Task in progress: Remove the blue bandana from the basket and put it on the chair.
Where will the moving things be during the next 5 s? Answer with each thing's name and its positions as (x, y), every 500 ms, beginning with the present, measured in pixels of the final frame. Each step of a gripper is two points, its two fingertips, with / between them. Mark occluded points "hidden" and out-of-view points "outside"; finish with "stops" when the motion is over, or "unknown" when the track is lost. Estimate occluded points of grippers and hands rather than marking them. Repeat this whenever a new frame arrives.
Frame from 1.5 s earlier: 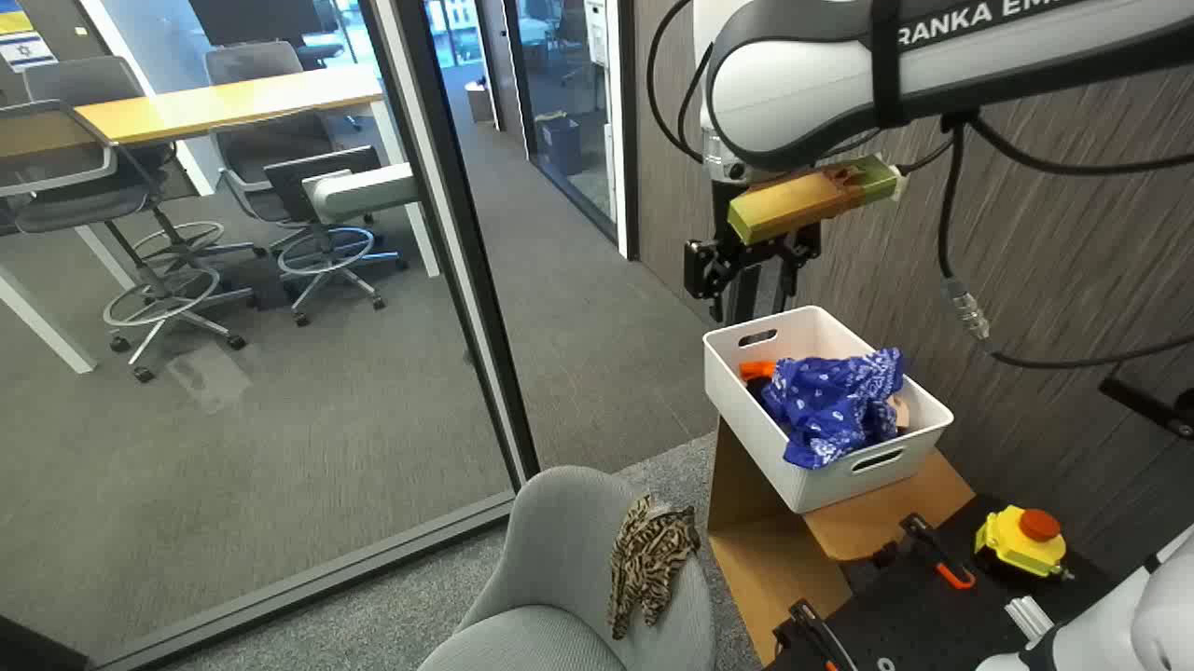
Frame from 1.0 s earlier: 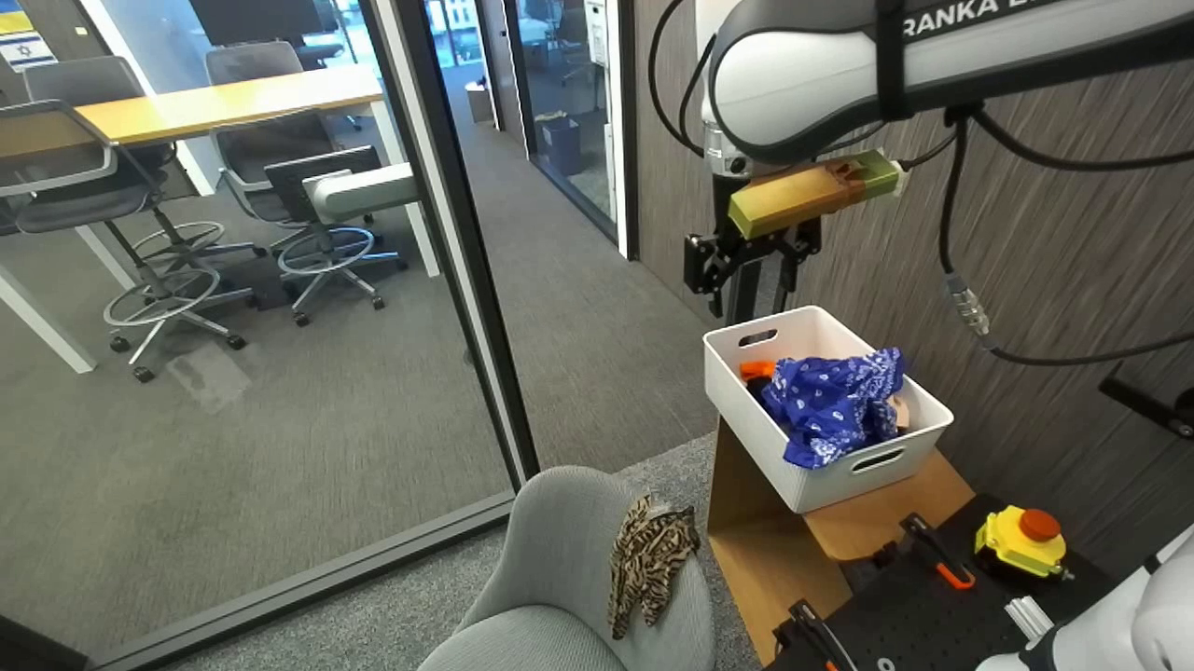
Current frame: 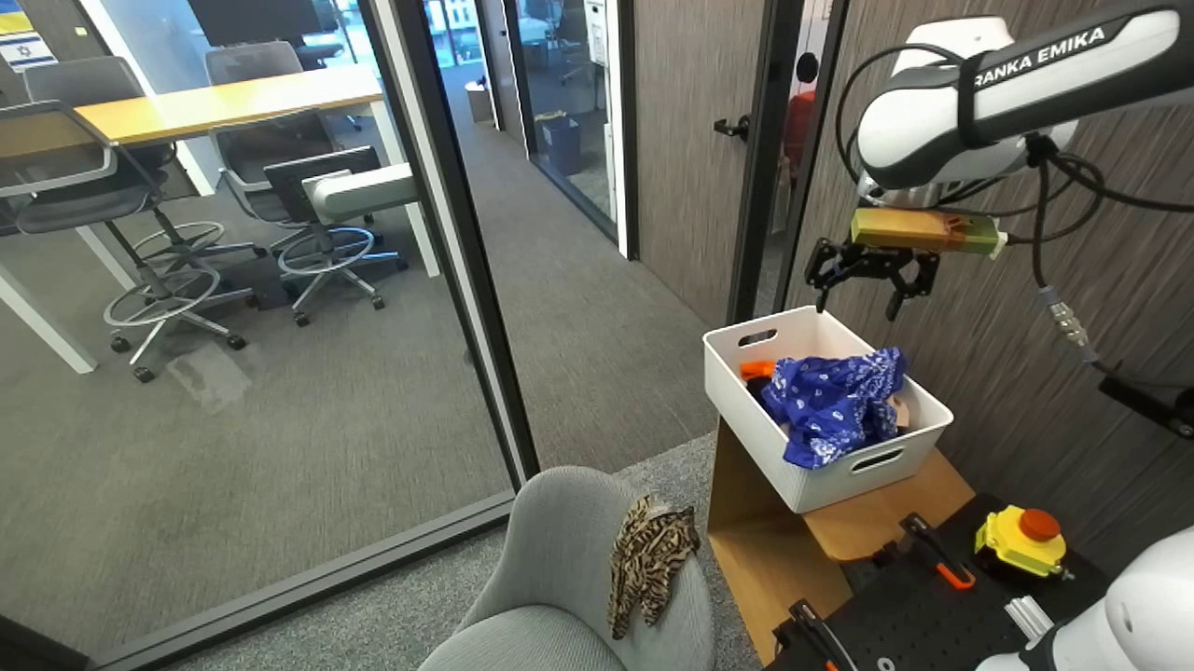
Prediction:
blue bandana: (832, 403) (832, 403) (832, 403) (831, 404) (830, 404) (830, 404) (830, 404) (830, 404) (820, 394) (789, 371) (744, 346)
gripper: (887, 316)/(822, 309) (883, 357)/(824, 340) (871, 400)/(818, 376) (865, 420)/(816, 395) (865, 420)/(818, 395) (860, 420)/(821, 398) (844, 417)/(832, 411) (840, 415)/(834, 412) (802, 375)/(799, 373) (762, 326)/(758, 324) (712, 285)/(709, 284)

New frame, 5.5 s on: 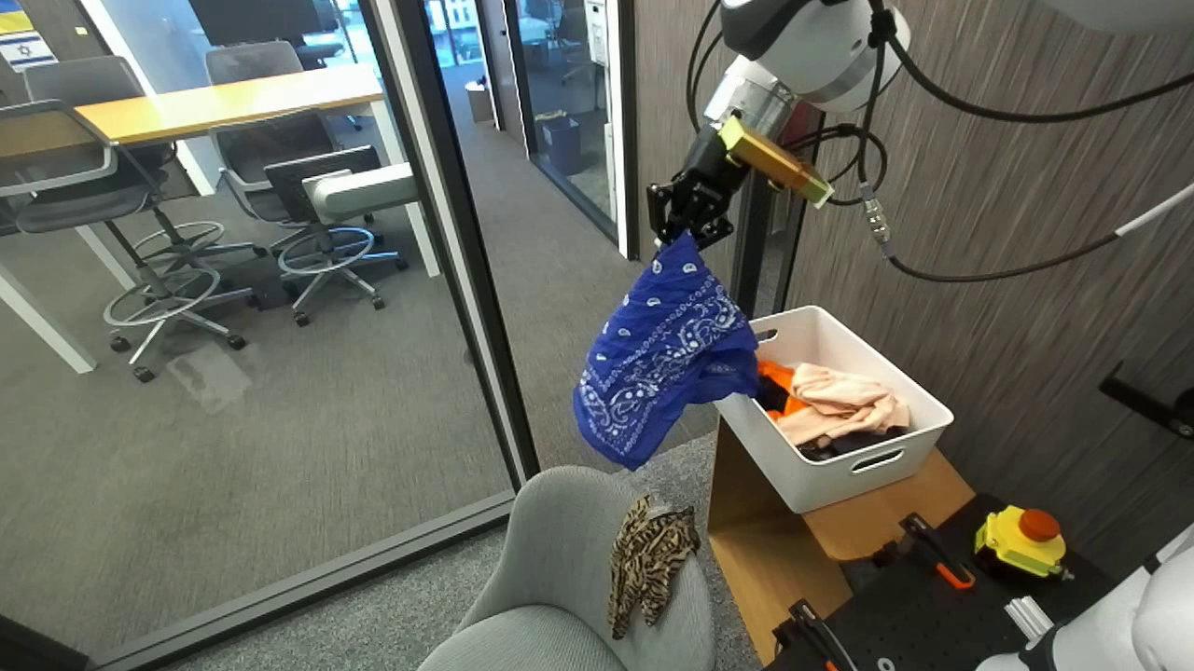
blue bandana: (662, 354) (644, 380) (643, 394) (645, 405) (640, 419) (629, 436) (618, 454) (614, 506) (614, 533) (612, 528) (610, 539)
gripper: (660, 271)/(656, 270) (638, 300)/(634, 299) (634, 308)/(630, 307) (639, 332)/(637, 332) (649, 371)/(646, 372) (632, 394)/(629, 395) (595, 455)/(592, 456) (588, 566)/(585, 569) (585, 608)/(583, 612) (583, 577)/(580, 582) (587, 542)/(564, 571)

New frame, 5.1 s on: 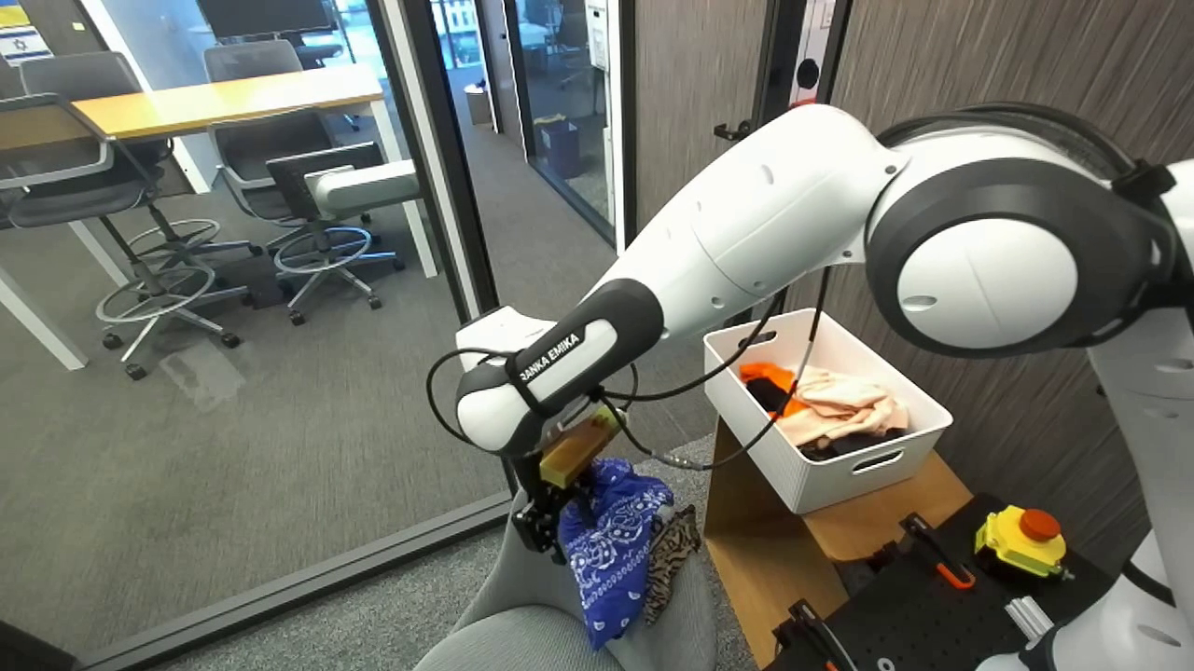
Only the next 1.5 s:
gripper: (591, 526)/(563, 559) (639, 440)/(600, 474) (716, 368)/(672, 395) (826, 325)/(772, 341)

